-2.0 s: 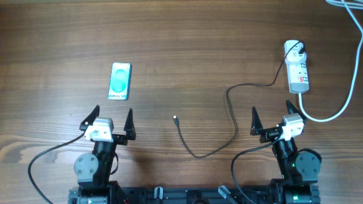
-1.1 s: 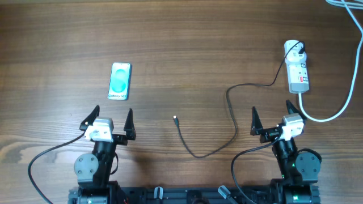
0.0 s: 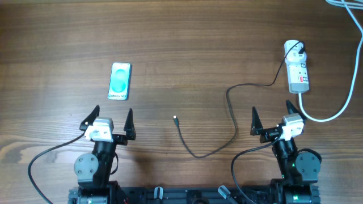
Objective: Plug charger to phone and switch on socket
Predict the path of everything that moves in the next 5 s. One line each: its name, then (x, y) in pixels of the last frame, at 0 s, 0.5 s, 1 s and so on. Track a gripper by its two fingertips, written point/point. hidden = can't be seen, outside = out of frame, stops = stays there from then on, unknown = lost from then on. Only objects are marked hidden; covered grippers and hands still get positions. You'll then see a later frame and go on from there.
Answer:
robot's left gripper: (100, 106)/(130, 110) (100, 106)/(130, 110) (100, 106)/(130, 110) (100, 106)/(130, 110) (100, 106)/(130, 110) (100, 106)/(130, 110) (99, 106)/(130, 109) (98, 106)/(126, 102) (90, 69)/(120, 59) (108, 68)/(108, 68) (112, 74)/(112, 74)

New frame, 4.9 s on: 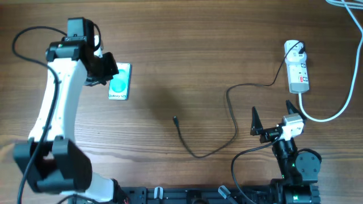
blue Galaxy S25 phone: (120, 81) (120, 81) (120, 81) (132, 89) (135, 89) (135, 89) (135, 89) stops
robot's left gripper: (111, 75)/(111, 75) (104, 83)/(129, 76) (110, 85)/(131, 82) (128, 91)/(145, 89) (128, 91)/(146, 89) (128, 91)/(147, 89) (128, 91)/(149, 89) (127, 91)/(152, 88) (129, 92)/(150, 89) stops

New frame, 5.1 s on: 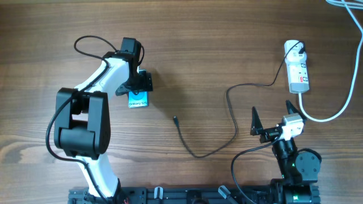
blue Galaxy S25 phone: (138, 88) (138, 89) (137, 89) (136, 90) (136, 92) (141, 85) (146, 79) (147, 79) (173, 88) (176, 86) (174, 62)
robot's left gripper: (127, 92)/(148, 89) (127, 92)/(149, 89) (126, 91)/(149, 88) (128, 90)/(146, 88) (128, 92)/(146, 87) (137, 87)/(151, 75) (141, 84)/(153, 72) (142, 84)/(155, 72) (167, 91)/(182, 83) (171, 89)/(186, 82) (173, 74)/(185, 66)
robot's right gripper: (254, 108)/(285, 101) (254, 108)/(285, 101) (254, 108)/(285, 101) (254, 108)/(285, 101) (254, 108)/(286, 101) (245, 112)/(273, 99) (245, 88)/(270, 78) (215, 64)/(226, 67) (175, 92)/(190, 93) (174, 97)/(178, 98) (174, 81)/(175, 81)

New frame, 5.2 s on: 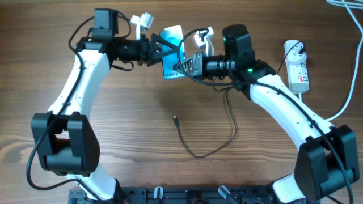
blue Galaxy S25 phone: (173, 53) (172, 51) (175, 52) (177, 51) (167, 62) (154, 73) (151, 76) (148, 75) (141, 73) (137, 72) (137, 71)
robot's left gripper: (172, 53)/(176, 48) (175, 49)/(175, 47) (183, 53)/(183, 51) (185, 54)/(184, 53) (177, 57)/(177, 56) (156, 78)/(156, 78) (154, 78)/(154, 78) (152, 76)/(153, 76) (144, 75)/(144, 74) (140, 73)/(140, 73) (140, 73)/(140, 73)
robot's right gripper: (175, 68)/(175, 68) (172, 68)/(172, 68) (174, 70)/(174, 70) (179, 69)/(180, 70) (180, 71)/(186, 75) (181, 104)/(199, 108) (170, 128)/(182, 123) (176, 132)/(183, 130) (176, 130)/(182, 128) (177, 126)/(181, 125) (177, 121)/(181, 120)

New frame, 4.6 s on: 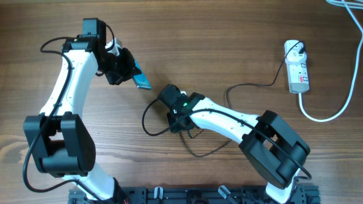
blue Galaxy S25 phone: (137, 71) (137, 71) (133, 60) stops
black charging cable: (231, 109) (231, 108) (232, 104) (233, 104) (235, 105) (238, 105) stops
robot's left gripper: (140, 73)/(140, 73) (140, 73)/(140, 73) (139, 60)/(139, 60) (139, 58)/(139, 58) (138, 59)/(138, 59) (138, 61)/(138, 61) stops
robot's right gripper: (178, 125)/(181, 124) (177, 121)/(181, 120) (181, 110)/(182, 110) (220, 103)/(221, 103) (187, 99)/(198, 101) (207, 120)/(212, 121) (211, 115)/(219, 118) (213, 113)/(213, 114) (213, 114)/(215, 115) (213, 114)/(214, 114) (209, 115)/(212, 115)

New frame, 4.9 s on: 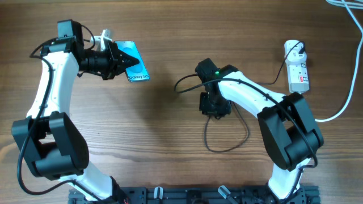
blue Galaxy S25 phone: (132, 61) (131, 60) (131, 58) (133, 55) (137, 49) (141, 49) (153, 52) stops
black charging cable: (241, 106) (239, 105) (238, 104) (233, 103) (227, 102) (225, 100) (220, 97) stops
robot's left gripper: (138, 62)/(138, 62) (137, 62)/(137, 62) (137, 58)/(137, 58) (140, 56)/(140, 56) (143, 50)/(143, 50) (150, 50)/(150, 50) (160, 54)/(160, 54) (154, 52)/(154, 52) (156, 54)/(156, 54) (157, 53)/(157, 53) (159, 53)/(159, 53)
robot's right gripper: (208, 114)/(214, 115) (209, 114)/(209, 114) (196, 108)/(197, 108) (183, 111)/(184, 111) (174, 108)/(174, 108) (170, 103)/(170, 103) (158, 96)/(158, 96) (158, 93)/(158, 93) stops

